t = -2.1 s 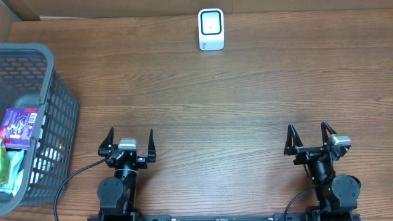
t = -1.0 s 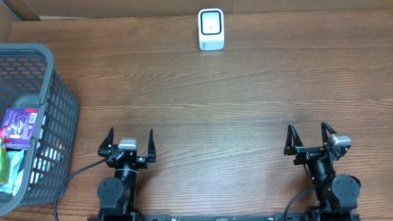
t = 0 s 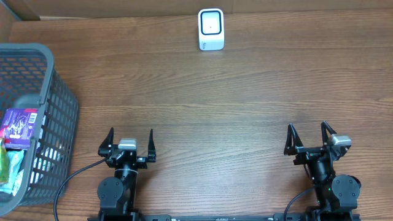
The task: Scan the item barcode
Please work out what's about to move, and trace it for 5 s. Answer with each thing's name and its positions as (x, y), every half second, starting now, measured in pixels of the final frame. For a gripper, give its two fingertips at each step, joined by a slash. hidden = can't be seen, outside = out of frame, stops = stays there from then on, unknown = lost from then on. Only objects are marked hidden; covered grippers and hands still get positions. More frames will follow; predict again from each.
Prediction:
left gripper: (112, 128)/(152, 129) (113, 127)/(153, 129) (114, 126)/(154, 128) (130, 113)/(151, 122) (145, 99)/(147, 116) (149, 77)/(146, 93) (75, 73)/(78, 84) (12, 93)/(19, 99) (9, 119)/(23, 122) (14, 135)/(30, 137) (14, 143)/(30, 147)
right gripper: (290, 124)/(324, 122) (290, 124)/(324, 122) (286, 126)/(317, 126) (288, 114)/(309, 124) (291, 101)/(302, 122) (283, 84)/(293, 106) (278, 77)/(290, 97) (280, 78)/(291, 99) (282, 79)/(292, 100) stops

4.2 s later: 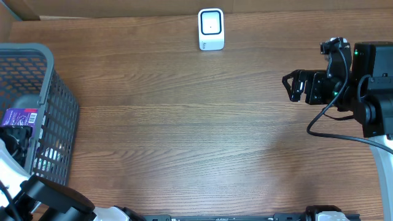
grey plastic basket: (32, 126) (32, 126) (32, 125) (32, 125) (33, 123) (33, 120) stops
white tube with gold cap: (26, 172) hidden hidden hidden hidden hidden (27, 89) (124, 57) (210, 98) (223, 113) (224, 115)
purple package: (21, 128) (23, 126) (24, 124) (25, 122) (27, 118) (28, 114) (29, 110) stops
left gripper: (14, 130)/(31, 131) (14, 138)/(30, 141) (14, 147)/(30, 151) (14, 153)/(29, 158) (12, 138)/(22, 144) (5, 112)/(12, 122) (21, 84)/(27, 96) (122, 63)/(135, 68) (204, 95)/(217, 96) (217, 105)/(230, 105) (164, 50)/(170, 61)

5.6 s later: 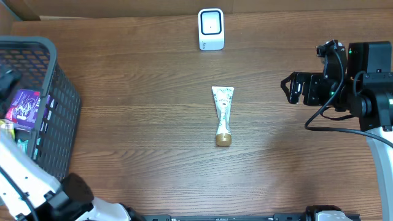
teal packet: (26, 158) (26, 158) (26, 158) (26, 158) hidden hidden hidden hidden (17, 102) (38, 62) (141, 76)
left gripper: (10, 71)/(18, 79) (9, 92)/(23, 97) (11, 117)/(28, 121) (13, 134)/(31, 137) (15, 142)/(32, 146) (17, 148)/(30, 151) (18, 149)/(29, 152) (18, 145)/(28, 149) (15, 104)/(25, 105) (33, 53)/(40, 60) (139, 66)/(148, 69)

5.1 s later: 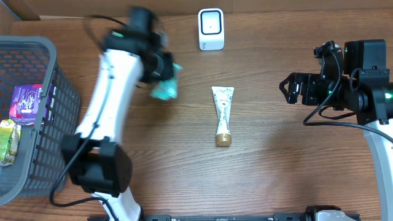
teal packet: (166, 82) (194, 105) (205, 113) stops
purple package: (31, 104) (31, 104) (31, 104) (31, 104) (31, 104) (31, 104) (31, 104) (33, 103) (25, 97) (10, 85) (95, 96)
left gripper: (165, 71)/(174, 73) (192, 95)/(203, 95) (189, 86)/(202, 90) (109, 34)/(118, 52) (1, 79)/(9, 85) (5, 83)/(15, 89) (14, 91)/(27, 96) (25, 98)/(39, 103) (16, 95)/(27, 100) (2, 93)/(9, 99) (85, 97)/(91, 106)

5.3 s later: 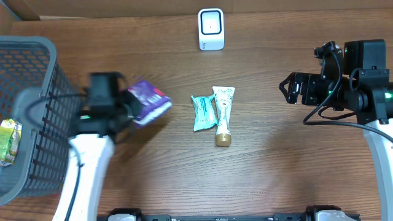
purple package: (146, 103) (167, 110) stops
left gripper: (134, 99)/(140, 109) (165, 98)/(174, 107) (169, 72)/(179, 86) (100, 72)/(108, 86) (0, 93)/(6, 99) (12, 108)/(28, 110) (15, 122)/(32, 121) (16, 129)/(32, 128) (16, 131)/(31, 130) (19, 122)/(33, 120) (17, 119)/(32, 119)

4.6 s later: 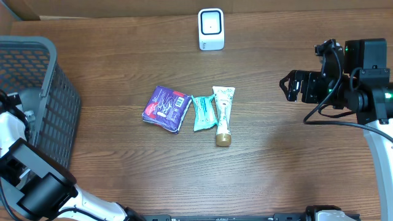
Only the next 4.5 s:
purple package: (167, 109) (167, 109) (167, 109) (167, 109) (167, 109) (167, 109) (168, 109) (174, 109) stops
green and yellow packet: hidden (21, 134) (20, 131) (8, 106) (15, 50) (109, 71) (138, 100) (142, 110) stops
left gripper: (20, 119)/(34, 117) (16, 120)/(32, 119) (17, 123)/(31, 123) (6, 100)/(15, 103) (18, 54)/(27, 62) (109, 71)/(122, 74) (134, 98)/(147, 99) (132, 104)/(153, 103) (139, 64)/(145, 78) (142, 54)/(144, 72)
right gripper: (279, 82)/(289, 100) (279, 82)/(289, 101) (279, 82)/(289, 101) (279, 81)/(289, 100) (279, 81)/(289, 100) (279, 81)/(289, 100) (279, 81)/(289, 100) (279, 81)/(289, 100) (269, 84)/(280, 101) (239, 96)/(249, 105)

